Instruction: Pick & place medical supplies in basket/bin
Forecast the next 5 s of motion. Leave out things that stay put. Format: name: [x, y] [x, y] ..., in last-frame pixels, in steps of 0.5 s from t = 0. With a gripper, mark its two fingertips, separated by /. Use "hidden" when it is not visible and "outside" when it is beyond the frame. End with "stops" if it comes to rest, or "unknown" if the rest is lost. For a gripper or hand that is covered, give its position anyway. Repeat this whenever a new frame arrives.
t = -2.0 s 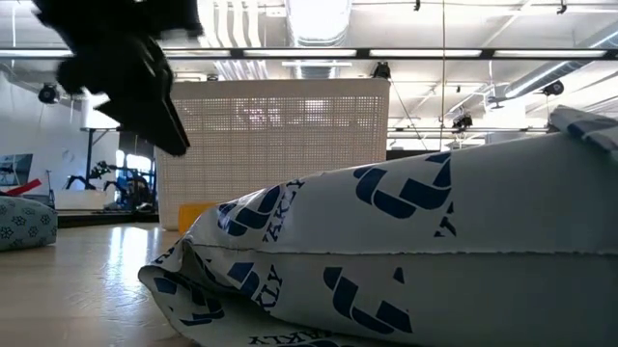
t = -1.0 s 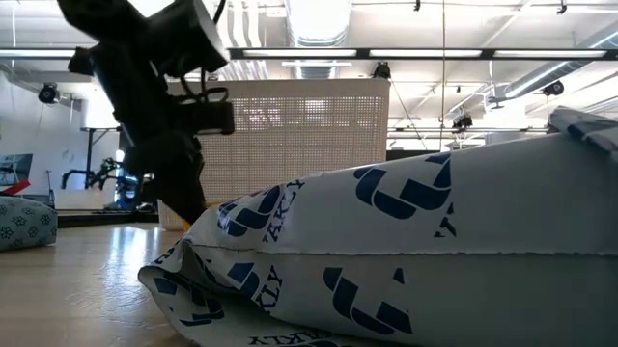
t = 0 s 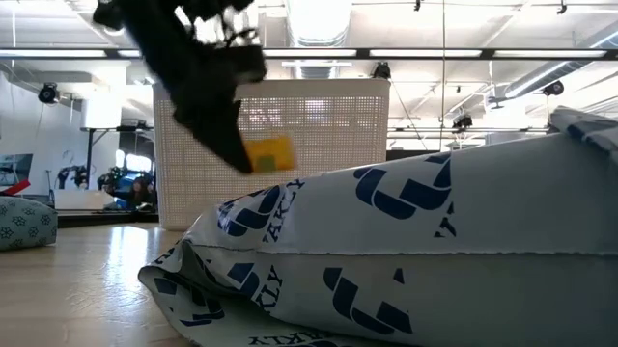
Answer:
orange pill bottle with green label: [267, 154] [304, 52] [302, 17] hidden hidden hidden hidden hidden hidden hidden hidden
orange pill bottle with white cap: hidden hidden hidden hidden hidden hidden hidden [242, 147] [275, 54] hidden hidden
robot's left gripper: [246, 168]/[249, 168] [275, 80]/[281, 81] [265, 63]/[274, 65] [262, 59]/[272, 50] [273, 80]/[268, 66] [285, 161]/[268, 158] [269, 219]/[246, 229] [242, 194]/[234, 194] [287, 2]/outside [254, 78]/[266, 78] [273, 40]/[288, 30]
robot's right gripper: outside outside/[425, 3] outside/[427, 2] [425, 16]/[432, 24] [421, 25]/[424, 35] [425, 28]/[427, 41] [424, 30]/[427, 42] [423, 36]/[427, 46] [418, 33]/[421, 42] [417, 33]/[422, 43] [431, 55]/[435, 67]

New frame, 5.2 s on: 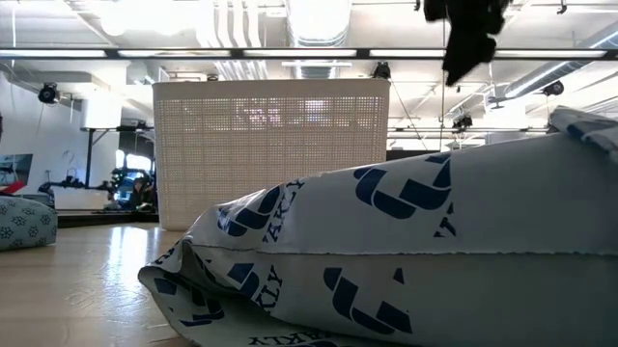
robot's left gripper: outside [217, 61]/[237, 33] [278, 97]/[310, 33] [337, 186]/[387, 136] [290, 147]/[327, 79] [283, 142]/[317, 74] [266, 140]/[290, 66] [244, 168]/[261, 123] [230, 180]/[247, 148] [192, 182]/[196, 152] [103, 144]/[100, 83]
robot's right gripper: [443, 73]/[446, 87] [481, 135]/[463, 145] [530, 118]/[505, 149] outside/[591, 172] outside outside outside outside outside outside outside

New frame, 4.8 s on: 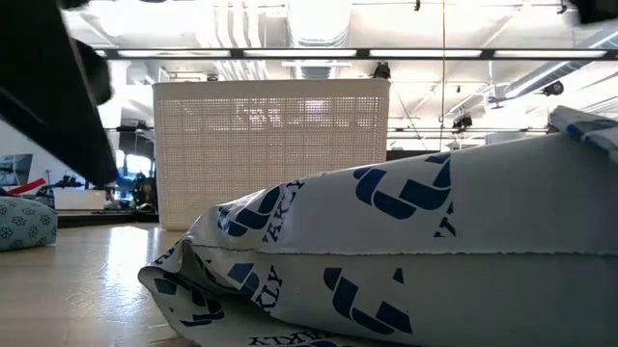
robot's left gripper: [112, 173]/[94, 129] [148, 89]/[179, 10] [197, 43]/outside [236, 65]/outside [231, 132]/[281, 75] [224, 123]/[267, 68] [230, 117]/[272, 55] [242, 127]/[285, 72] [271, 139]/[312, 97] [281, 123]/[322, 76] [363, 89]/[393, 53]
robot's right gripper: outside outside/[359, 7] [315, 64]/[338, 78] [320, 51]/[336, 60] [448, 5]/[445, 37] [590, 84]/[579, 117] [558, 201]/[551, 210] [546, 233]/[538, 240] [478, 206]/[492, 224] [476, 205]/[482, 213] [489, 215]/[494, 221]

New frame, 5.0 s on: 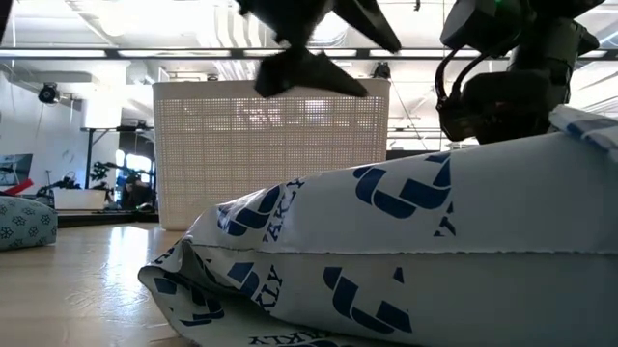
white package with blue logos: [406, 247] [405, 244] [410, 253] [410, 253] [400, 253] [390, 254] [384, 254] stops
robot's left gripper: [363, 89]/[393, 53] [382, 186]/[421, 157] [266, 200]/[302, 182] [384, 83]/[421, 41] [442, 180]/[480, 168] [440, 228]/[440, 228] [446, 237]/[446, 237] [439, 248]/[440, 248] [438, 246]/[439, 246] [439, 239]/[439, 239] [403, 94]/[404, 94]
robot's right gripper: [489, 215]/[494, 221] [482, 206]/[488, 214] [468, 177]/[472, 190] [499, 194]/[506, 201] [509, 205]/[517, 211] [501, 202]/[508, 209] [490, 217]/[507, 238] [468, 219]/[482, 247] [484, 217]/[495, 240] [497, 239]/[498, 240] [458, 133]/[458, 133]

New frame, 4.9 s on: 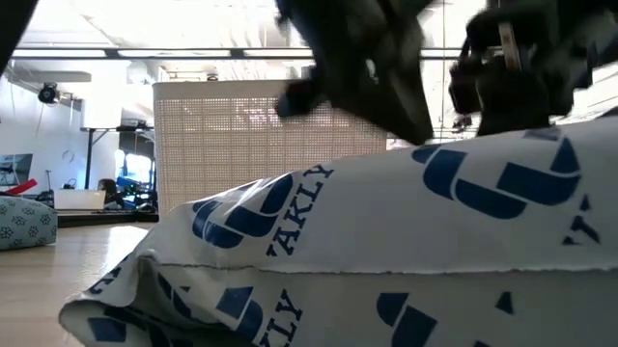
black-handled scissors: hidden [474, 7] [372, 50] hidden hidden hidden hidden hidden hidden hidden hidden
beige bandage roll: hidden hidden hidden hidden hidden hidden hidden hidden [246, 119] [295, 2] hidden
robot's left gripper: [418, 148]/[419, 148] outside outside outside [231, 22]/[244, 6] [271, 108]/[268, 108] [271, 173]/[257, 181] [250, 220]/[241, 231] [263, 176]/[261, 175] [299, 8]/[305, 7] [274, 39]/[289, 38]
robot's right gripper: [467, 165]/[467, 165] outside [343, 62]/[344, 63] [326, 53]/[339, 71] [421, 13]/[411, 31] [557, 27]/[528, 51] [597, 54]/[575, 79] [592, 60]/[572, 82] [591, 63]/[572, 83] [539, 49]/[531, 70] [528, 10]/[518, 40]

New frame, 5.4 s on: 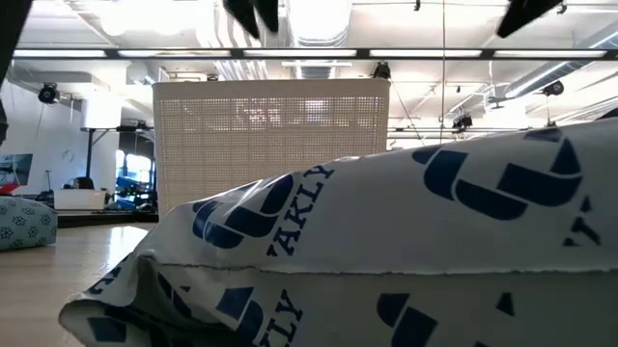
red packet: hidden hidden hidden hidden hidden [437, 145] [366, 20] [333, 42] hidden hidden hidden
robot's left gripper: [256, 38]/[272, 35] outside outside outside outside outside outside outside [234, 46]/[276, 13] [244, 139]/[284, 125] [258, 193]/[295, 176]
robot's right gripper: [524, 12]/[499, 36] [459, 147]/[427, 140] [426, 220]/[392, 204] [401, 222]/[372, 207] [413, 228]/[396, 219] [428, 142]/[425, 143] outside [319, 11]/[333, 23] [409, 23]/[420, 30] [475, 70]/[494, 73] [497, 101]/[520, 105]

